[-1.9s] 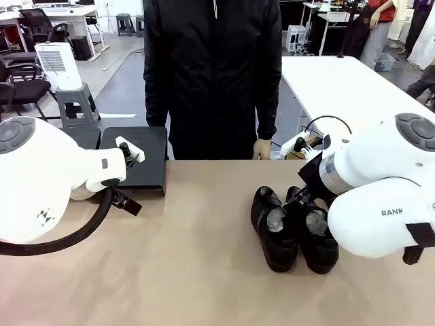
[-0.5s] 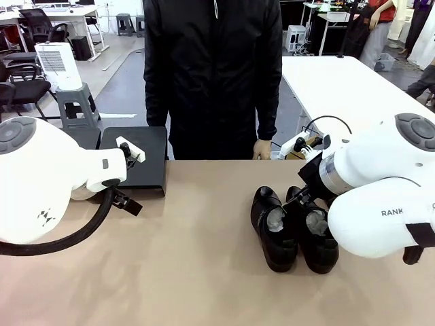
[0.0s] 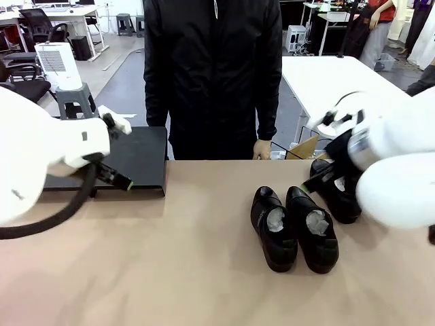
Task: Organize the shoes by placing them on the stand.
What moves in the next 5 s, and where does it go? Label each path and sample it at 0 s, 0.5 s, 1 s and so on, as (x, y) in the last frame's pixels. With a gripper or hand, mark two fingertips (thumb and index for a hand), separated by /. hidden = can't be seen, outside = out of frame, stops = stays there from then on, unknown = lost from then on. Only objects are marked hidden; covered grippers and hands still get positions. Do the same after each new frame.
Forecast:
black leather shoe: (337, 192) (337, 192) (337, 192) (337, 192) (337, 192) (322, 155) (259, 106) (243, 101) (238, 95) (244, 92) (241, 93)
red-brown wooden shoe brush: hidden hidden hidden hidden hidden hidden hidden hidden (201, 95) (235, 77) (233, 82)
hand on the left: outside outside outside outside outside outside outside outside (200, 87)/(203, 102) (243, 66)/(236, 81) (241, 71)/(232, 86)
hand on the right: (255, 160)/(262, 162) (255, 160)/(262, 162) (255, 160)/(263, 162) (293, 153)/(315, 156) (317, 175)/(350, 173) (311, 142)/(332, 145) (258, 91)/(250, 121) (241, 85)/(236, 112) (244, 80)/(247, 106) (261, 80)/(247, 107) (259, 79)/(247, 106)
robot's left gripper: (129, 186)/(103, 169) (85, 174)/(64, 164) (62, 169)/(42, 166) stops
robot's right gripper: (329, 171)/(304, 186) (400, 148)/(377, 154) (428, 157)/(409, 160) (428, 160)/(409, 163) (427, 159)/(408, 162) (427, 159)/(408, 162) (427, 159)/(408, 162) (410, 157)/(390, 164) (364, 174)/(344, 186) (374, 174)/(349, 185) (361, 199)/(319, 215)

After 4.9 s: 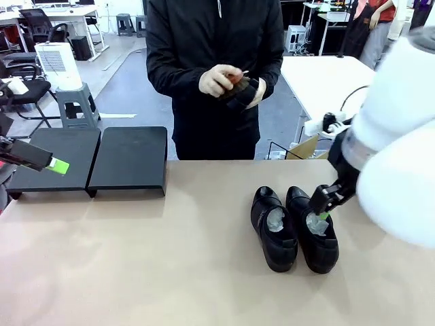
black leather shoe: (275, 229) (275, 229) (275, 229) (275, 229) (275, 229) (275, 229) (275, 229) (275, 229) (275, 229) (275, 229) (272, 217)
black leather shoe: (241, 94) (243, 91) (246, 88) (249, 85) (250, 91) (250, 96) (248, 101) (248, 103) (248, 105) (248, 98) (258, 83)
red-brown wooden shoe brush: (233, 84) (230, 75) (227, 66) (224, 58) (232, 73) (239, 82) (243, 81) (248, 84) (250, 89) (239, 85) (243, 69)
hand on the left: (241, 72)/(232, 88) (241, 65)/(231, 79) (241, 58)/(230, 70) (241, 50)/(229, 61) (249, 70)/(235, 78) (254, 80)/(241, 87) (254, 77)/(241, 86) (259, 82)/(245, 90) (263, 85)/(250, 93) (249, 82)/(238, 93) (250, 61)/(243, 75)
hand on the right: (259, 79)/(246, 108) (258, 75)/(250, 101) (257, 71)/(254, 93) (256, 67)/(258, 86) (257, 64)/(260, 91) (263, 63)/(263, 95) (276, 66)/(270, 97) (275, 69)/(268, 98) (270, 69)/(267, 99) (258, 74)/(264, 98) (269, 71)/(265, 93)
robot's right gripper: (361, 198)/(322, 213) (353, 205)/(318, 215) (327, 219)/(301, 219) (306, 226)/(282, 226) (300, 232)/(278, 231) (297, 233)/(275, 232) (297, 236)/(275, 235) (294, 239)/(278, 239) (292, 240)/(291, 240) (292, 240)/(290, 240) (289, 228)/(288, 228)

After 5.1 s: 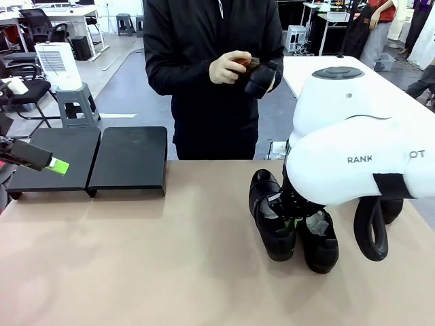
black leather shoe: (272, 215) (273, 220) (219, 221) (178, 231) (166, 246) stops
black leather shoe: (261, 79) (268, 73) (273, 71) (274, 70) (274, 71) (286, 73) (292, 73) (293, 73) (289, 74) (285, 80) (287, 77)
red-brown wooden shoe brush: (245, 65) (249, 60) (252, 58) (256, 54) (257, 51) (250, 60) (247, 68) (251, 66) (247, 75) (245, 80) (252, 71)
hand on the left: (251, 56)/(245, 70) (256, 53)/(248, 67) (259, 50)/(251, 64) (265, 44)/(257, 59) (266, 41)/(259, 56) (258, 54)/(250, 67) (254, 66)/(246, 77) (257, 54)/(251, 69) (258, 64)/(249, 72) (259, 69)/(250, 77) (267, 54)/(259, 64)
hand on the right: (272, 70)/(266, 92) (268, 61)/(255, 92) (268, 56)/(259, 86) (266, 55)/(260, 86) (264, 57)/(259, 88) (269, 59)/(264, 89) (276, 60)/(269, 93) (281, 62)/(275, 100) (279, 61)/(282, 98) (284, 63)/(287, 103) (280, 62)/(279, 102)
robot's left gripper: (65, 170)/(43, 166) (65, 170)/(43, 166) (65, 170)/(43, 166) (64, 170)/(43, 166) (64, 170)/(43, 166) (64, 170)/(43, 166) (64, 170)/(43, 166) (64, 170)/(43, 166) (70, 169)/(49, 164) (116, 180)/(89, 173) (146, 200)/(113, 190)
robot's right gripper: (290, 226)/(288, 226) (290, 230)/(289, 230) (247, 232)/(245, 232) (187, 247)/(186, 247) (182, 257)/(177, 257) (191, 249)/(168, 245) (205, 248)/(166, 243) (203, 248)/(165, 242) (230, 227)/(190, 221) (300, 217)/(258, 204) (290, 216)/(247, 205)

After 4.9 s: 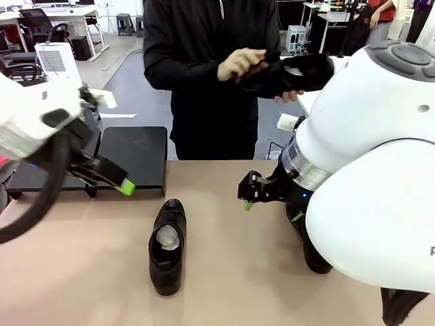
black leather shoe: (167, 247) (167, 247) (167, 247) (167, 247) (167, 247) (167, 247) (167, 247) (168, 246) (137, 217) (98, 181) (60, 149)
black leather shoe: (287, 76) (286, 81) (285, 78) (285, 74) (280, 66) (280, 64) (279, 71) (276, 86) (272, 90) (264, 93) (263, 98)
red-brown wooden shoe brush: (251, 69) (255, 75) (256, 72) (256, 69) (258, 64) (259, 66) (261, 69) (263, 72) (241, 86) (217, 98) (198, 106)
hand on the left: (265, 52)/(258, 62) (274, 62)/(265, 71) (270, 61)/(262, 72) (265, 60)/(258, 73) (263, 53)/(262, 66) (261, 56)/(265, 69) (266, 58)/(266, 70) (279, 57)/(272, 67) (252, 74)/(248, 84) (222, 87)/(221, 97) (199, 96)/(200, 107)
hand on the right: (279, 61)/(277, 101) (285, 65)/(287, 104) (281, 67)/(278, 99) (277, 68)/(269, 94) (258, 81)/(263, 77) (258, 82)/(263, 78) (267, 79)/(268, 89) (279, 69)/(278, 106) (275, 72)/(271, 105) (269, 73)/(256, 104) (267, 78)/(255, 102)
robot's left gripper: (132, 191)/(101, 182) (177, 229)/(136, 226) (184, 237)/(143, 234) (203, 251)/(163, 248) (207, 250)/(170, 246) (209, 249)/(174, 248) (194, 253)/(178, 253) (184, 254)/(182, 254) (171, 229)/(169, 229) (112, 186)/(110, 186) (64, 157)/(62, 157)
robot's right gripper: (291, 216)/(248, 205) (290, 216)/(248, 205) (303, 220)/(260, 208) (315, 223)/(270, 210) stops

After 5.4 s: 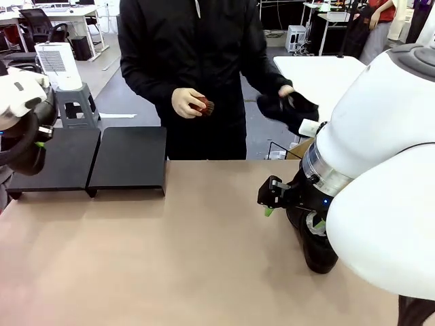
black leather shoe: (32, 132) (38, 132) (42, 132) (37, 139) (34, 147) stops
red-brown wooden shoe brush: (203, 106) (211, 112) (216, 114) (215, 114) (205, 114) (197, 111) (202, 111) (215, 111) (214, 111) (212, 112) (206, 110)
hand on the left: (204, 96)/(205, 107) (214, 102)/(213, 114) (220, 106)/(217, 117) (218, 105)/(217, 117) (207, 105)/(207, 117) (198, 101)/(200, 113) (203, 101)/(204, 113) (217, 101)/(216, 113) (216, 101)/(214, 113) (215, 102)/(212, 114) (209, 100)/(207, 112)
hand on the right: (282, 94)/(296, 98) outside outside outside (277, 140)/(285, 143) (247, 146)/(251, 151) (251, 150)/(256, 154) outside outside outside outside
robot's left gripper: (40, 142)/(38, 142) (43, 145)/(41, 145) (46, 142)/(44, 142) (43, 148)/(41, 147) (40, 154)/(38, 153) (44, 155)/(37, 154) (50, 151)/(26, 148) (47, 141)/(13, 138) (50, 146)/(16, 143) (48, 134)/(13, 131) (53, 138)/(14, 139)

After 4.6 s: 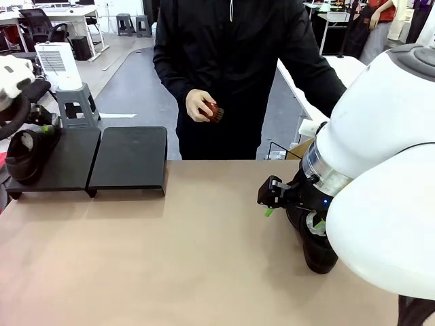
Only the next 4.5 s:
black leather shoe: hidden hidden (244, 96) (232, 89) (229, 83) (246, 88) (245, 84) (245, 79) (241, 71) (234, 81)
red-brown wooden shoe brush: (212, 112) (205, 110) (195, 110) (192, 97) (221, 69) (242, 70) (238, 68) (236, 64) (225, 63) (220, 71)
hand on the left: (215, 102)/(212, 114) (207, 100)/(206, 112) (197, 101)/(196, 112) (195, 87)/(193, 101) (226, 60)/(218, 75) (248, 61)/(240, 73) (245, 58)/(236, 71) (244, 55)/(236, 68) (225, 53)/(225, 63) (223, 60)/(225, 70)
hand on the right: outside outside (255, 84)/(246, 107) (247, 85)/(230, 105) (247, 75)/(233, 100) (261, 78)/(249, 105) (262, 75)/(245, 101) (262, 74)/(242, 98) (254, 75)/(238, 91) (243, 75)/(244, 93)
robot's left gripper: (46, 129)/(9, 127) (51, 136)/(12, 138) (90, 166)/(53, 171) (97, 209)/(54, 218) (102, 201)/(60, 209) stops
robot's right gripper: (312, 224)/(268, 211) (312, 224)/(268, 211) (312, 224)/(268, 211) (313, 224)/(269, 212) (343, 218)/(299, 212) (343, 217)/(299, 212) (359, 227)/(316, 219) (371, 234)/(329, 227) (349, 222)/(309, 217) (325, 237)/(287, 236)

